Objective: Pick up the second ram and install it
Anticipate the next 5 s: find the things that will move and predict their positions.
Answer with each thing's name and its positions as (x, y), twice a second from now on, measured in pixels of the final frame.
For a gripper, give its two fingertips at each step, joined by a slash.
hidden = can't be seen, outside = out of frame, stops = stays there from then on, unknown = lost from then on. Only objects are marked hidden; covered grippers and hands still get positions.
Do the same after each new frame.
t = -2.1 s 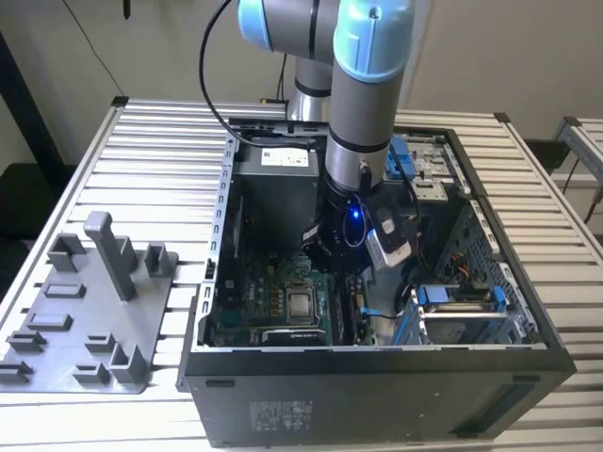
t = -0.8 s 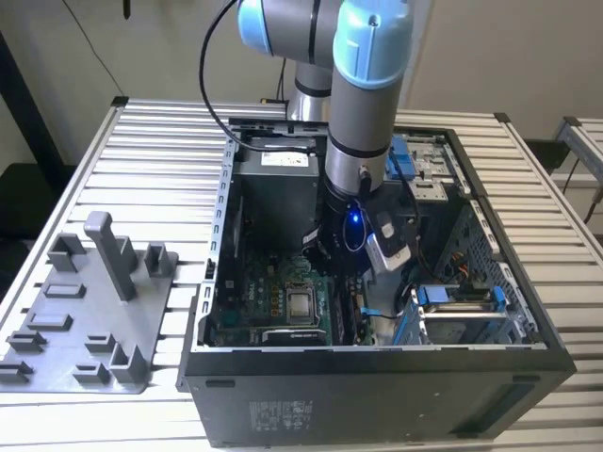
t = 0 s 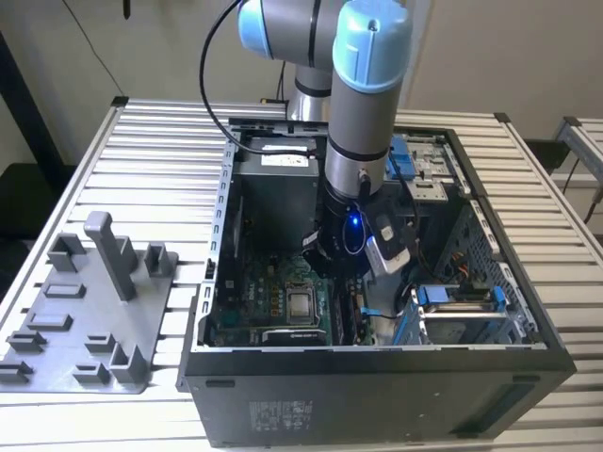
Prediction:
black two-finger gripper: (332, 299)/(340, 299) (331, 294)/(341, 294) (331, 289)/(342, 289) (330, 284)/(343, 284) (330, 280)/(344, 280) stops

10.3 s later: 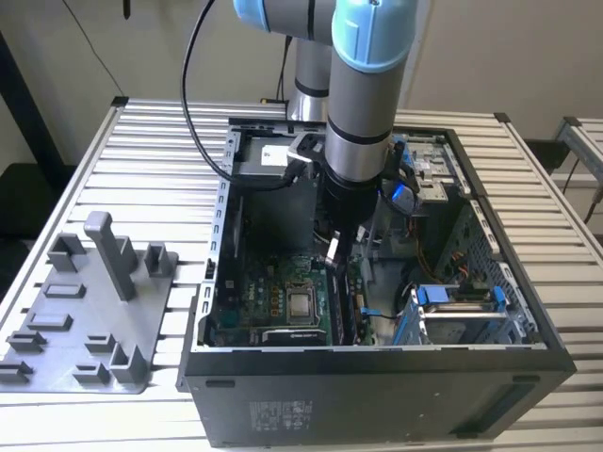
black two-finger gripper: (335, 282)/(339, 278) (336, 283)/(339, 278) (337, 284)/(338, 278) (337, 284)/(338, 278) (338, 285)/(338, 279) (339, 288)/(340, 282) (340, 291)/(341, 285) (342, 297)/(342, 291) (342, 301)/(342, 295) stops

